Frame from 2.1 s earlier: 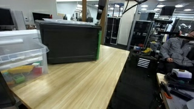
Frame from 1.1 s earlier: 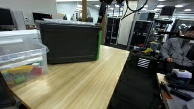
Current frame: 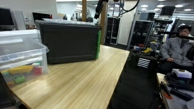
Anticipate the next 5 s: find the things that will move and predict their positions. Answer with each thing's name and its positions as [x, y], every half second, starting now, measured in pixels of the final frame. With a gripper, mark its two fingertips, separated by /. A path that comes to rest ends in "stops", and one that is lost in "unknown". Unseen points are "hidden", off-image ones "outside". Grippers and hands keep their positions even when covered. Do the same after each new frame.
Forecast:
gripper: [97, 18]/[95, 19] [96, 18]/[94, 19] [93, 22]/[90, 23] [89, 23]/[84, 23] [87, 25]/[82, 24] [86, 27]/[81, 26] [87, 26]/[82, 25] [87, 27]/[81, 26] [88, 28]/[81, 26] stops

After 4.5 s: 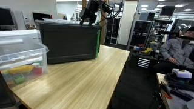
gripper: [89, 28]/[81, 26] [89, 28]/[81, 26] [90, 28]/[82, 26] [89, 28]/[80, 26] [86, 28]/[77, 26] [87, 25]/[78, 22] [91, 23]/[83, 21] [94, 26]/[87, 24] [96, 24]/[90, 23] [95, 25]/[91, 25] [93, 25]/[91, 26]

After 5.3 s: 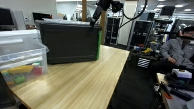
black microwave door with green handle: [71, 43] [71, 44] [72, 45] [72, 47] [72, 48] [71, 50] stops
gripper: [92, 26]/[91, 26] [91, 27]/[91, 26] [90, 28]/[92, 26] [88, 29]/[91, 26] [82, 28]/[87, 24] [76, 27]/[83, 23] [80, 25]/[85, 22] [82, 29]/[88, 24] [79, 30]/[84, 24] [72, 25]/[77, 17] [70, 22]/[73, 14]

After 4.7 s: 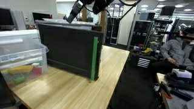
black microwave door with green handle: [70, 50] [70, 50] [70, 50] [70, 50] [70, 50] [70, 50] [70, 50] [70, 50] [70, 50] [69, 51] [66, 53]
gripper: [69, 22]/[74, 14] [73, 24]/[72, 14] [80, 29]/[76, 23] [82, 31]/[77, 28] [75, 25]/[69, 21] [73, 26]/[66, 22] [76, 26]/[70, 23] [83, 26]/[77, 23] [87, 34]/[83, 33] [83, 34]/[77, 33] [75, 31]/[68, 30]

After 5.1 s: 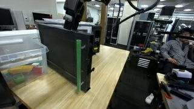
gripper: [74, 31]/[67, 30] [77, 21]/[70, 18] [94, 38]/[92, 39] [100, 42]/[99, 44] [100, 42]/[99, 44] [100, 42]/[99, 45] [93, 41]/[87, 38] [90, 43]/[81, 37] [94, 47]/[85, 42] [98, 50]/[90, 48] [100, 50]/[92, 51]

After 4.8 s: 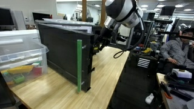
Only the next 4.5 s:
gripper: [100, 50]/[91, 50] [100, 50]/[93, 52] [99, 48]/[93, 51] [99, 48]/[92, 51] [93, 46]/[88, 51] [88, 37]/[81, 41] [87, 38]/[79, 41] [82, 37]/[73, 39] [78, 41]/[69, 43] [76, 43]/[67, 45]

